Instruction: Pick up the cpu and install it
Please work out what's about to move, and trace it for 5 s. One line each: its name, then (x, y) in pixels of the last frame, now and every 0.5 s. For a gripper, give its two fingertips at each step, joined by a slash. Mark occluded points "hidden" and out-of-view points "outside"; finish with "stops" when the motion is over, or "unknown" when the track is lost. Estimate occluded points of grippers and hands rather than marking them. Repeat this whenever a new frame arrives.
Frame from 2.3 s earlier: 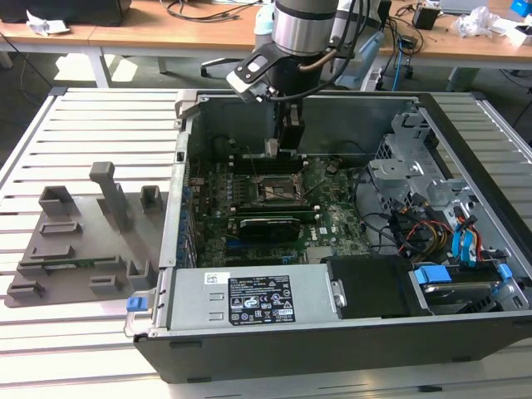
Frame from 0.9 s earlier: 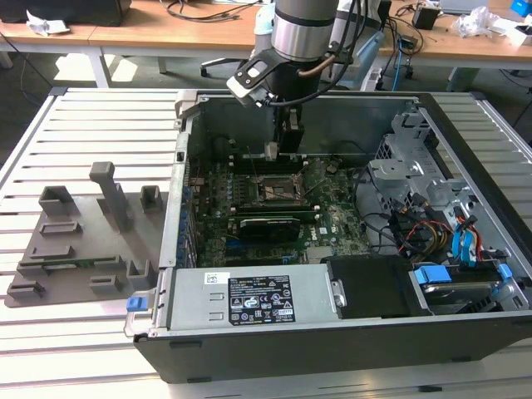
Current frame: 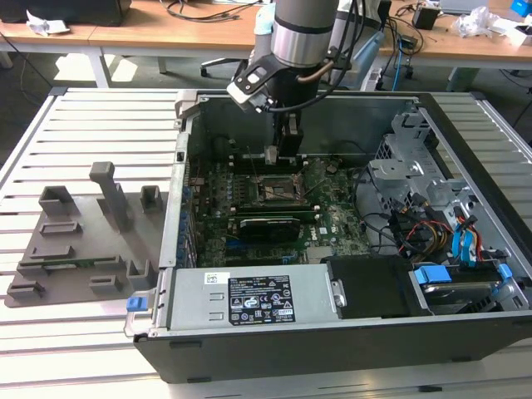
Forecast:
square silver CPU chip: (277, 155) (277, 156) (276, 158) (276, 159) (276, 160) (276, 161) (276, 162) (276, 163) (276, 165) (275, 166) (276, 170)
gripper: (281, 167)/(278, 150) (281, 168)/(278, 151) (281, 170)/(278, 153) (280, 171)/(278, 154) (280, 171)/(278, 154) (280, 172)/(278, 155) (280, 174)/(278, 157) (280, 173)/(277, 156) (279, 174)/(277, 157) (280, 178)/(277, 161) (281, 182)/(277, 164)

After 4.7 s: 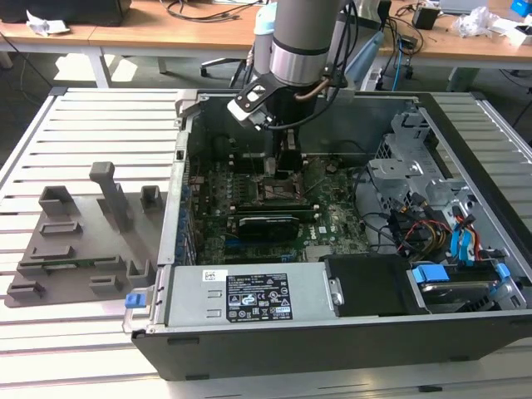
square silver CPU chip: (275, 167) (276, 172) (276, 176) (277, 179) (277, 181) (277, 183) stops
gripper: (280, 179)/(277, 162) (281, 184)/(277, 167) (282, 188)/(278, 171) (282, 189)/(278, 172) (281, 193)/(278, 175) (281, 194)/(277, 177) stops

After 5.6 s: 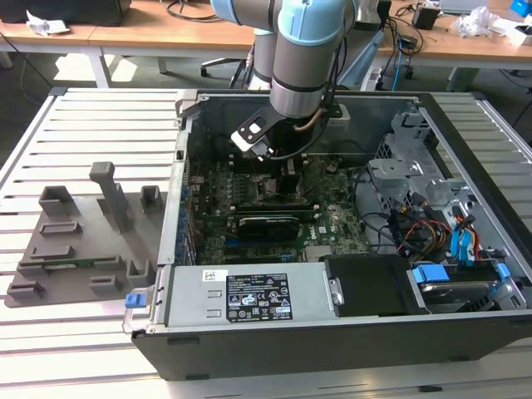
gripper: (280, 199)/(277, 180) (280, 199)/(277, 179) (280, 196)/(277, 176) (280, 194)/(277, 175) (279, 189)/(278, 181) (279, 186)/(279, 186) (277, 189)/(277, 189) (277, 189)/(277, 189) (283, 189)/(283, 189) (285, 184)/(285, 184) (286, 178)/(286, 178)

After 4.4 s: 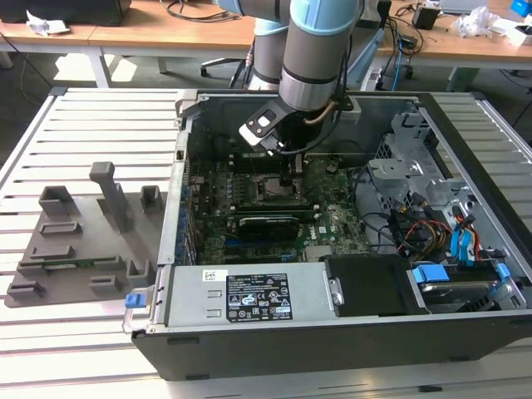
gripper: (285, 185)/(285, 184) (286, 179)/(286, 179) (287, 171)/(287, 171) (288, 163)/(288, 163) (289, 158)/(289, 157) (290, 149)/(290, 149) (291, 144)/(291, 144) stops

